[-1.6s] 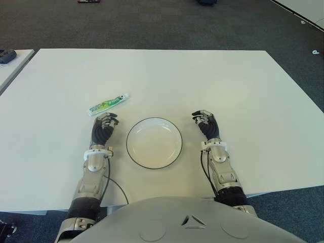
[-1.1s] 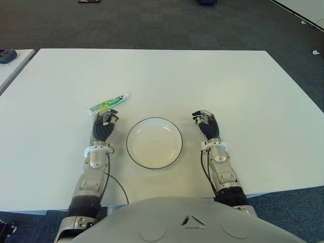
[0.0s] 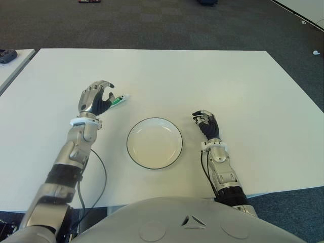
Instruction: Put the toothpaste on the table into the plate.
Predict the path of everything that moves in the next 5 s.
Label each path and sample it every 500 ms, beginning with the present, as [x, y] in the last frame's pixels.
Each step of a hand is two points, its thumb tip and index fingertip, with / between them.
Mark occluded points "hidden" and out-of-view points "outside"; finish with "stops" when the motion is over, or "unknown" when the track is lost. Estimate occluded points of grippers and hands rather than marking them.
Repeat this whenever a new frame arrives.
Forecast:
left robot hand: [111, 93]/[113, 87] [116, 95]/[114, 86] [121, 96]/[114, 85] [115, 106]/[113, 95] [114, 108]/[113, 97] [113, 108]/[112, 98] [112, 109]/[112, 98] [111, 107]/[113, 97] [109, 104]/[112, 96] [109, 103]/[110, 95] [108, 102]/[109, 95]

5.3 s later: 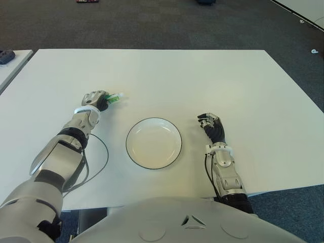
green toothpaste tube: [104, 101] [104, 97] [107, 86] [120, 79] [140, 85] [153, 106] [164, 131] [167, 144] [167, 145] stops
left robot hand: [107, 101]/[108, 94] [107, 97]/[108, 90] [110, 87]/[111, 79] [122, 81]/[124, 71] [140, 88]/[144, 76] [153, 109]/[159, 98] [164, 133]/[172, 124] [167, 147]/[176, 138] [167, 147]/[176, 139] [168, 146]/[177, 135] [168, 145]/[178, 130]

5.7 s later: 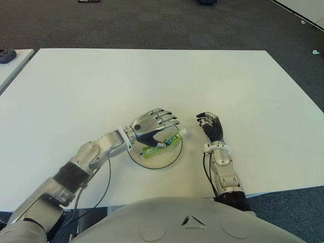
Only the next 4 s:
left robot hand: [168, 145]/[179, 123] [167, 142]/[177, 120] [166, 137]/[173, 115] [157, 110]/[153, 85] [139, 103]/[123, 78] [127, 103]/[115, 83] [117, 105]/[113, 91] [119, 112]/[116, 100] [119, 118]/[120, 107]

